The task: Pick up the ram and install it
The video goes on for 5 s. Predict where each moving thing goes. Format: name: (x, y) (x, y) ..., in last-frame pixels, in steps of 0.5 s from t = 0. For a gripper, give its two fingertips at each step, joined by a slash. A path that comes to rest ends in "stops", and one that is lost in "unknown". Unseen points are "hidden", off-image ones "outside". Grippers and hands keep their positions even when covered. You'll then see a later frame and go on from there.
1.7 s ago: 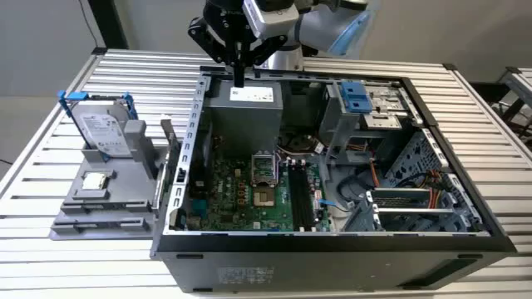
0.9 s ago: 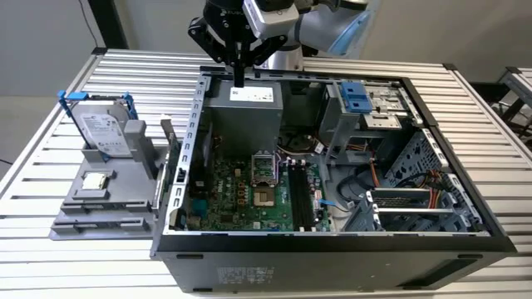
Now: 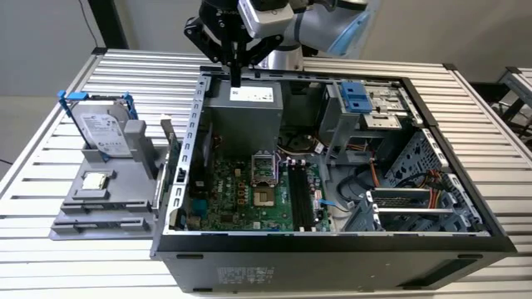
gripper: (238, 84)/(238, 84) (227, 84)/(227, 84) (219, 83)/(219, 83) (212, 83)/(212, 83) (206, 83)/(206, 83) (201, 83)/(201, 83) (197, 83)/(197, 83) (193, 83)/(193, 83) (189, 82)/(189, 82) (185, 82)/(185, 82) (181, 82)/(181, 82)

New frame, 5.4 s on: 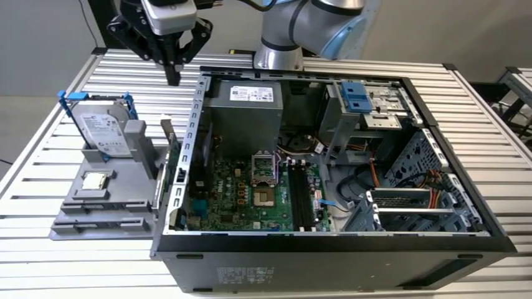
gripper: (176, 82)/(176, 82) (168, 82)/(168, 82) (157, 81)/(157, 81) (146, 81)/(146, 81) (132, 81)/(132, 81) (115, 80)/(115, 80) (100, 80)/(100, 80) (95, 80)/(95, 80) (90, 90)/(90, 90) (84, 101)/(84, 101) (78, 113)/(78, 113)

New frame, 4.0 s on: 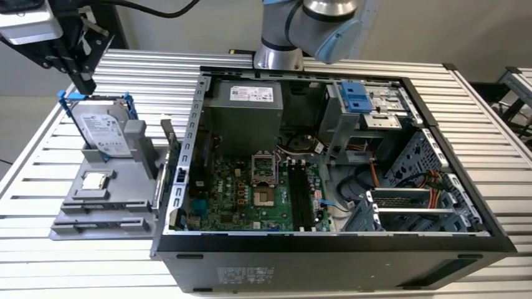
gripper: (90, 90)/(90, 90) (84, 101)/(84, 101) (78, 113)/(78, 113) (71, 125)/(71, 125) (68, 132)/(68, 132) stops

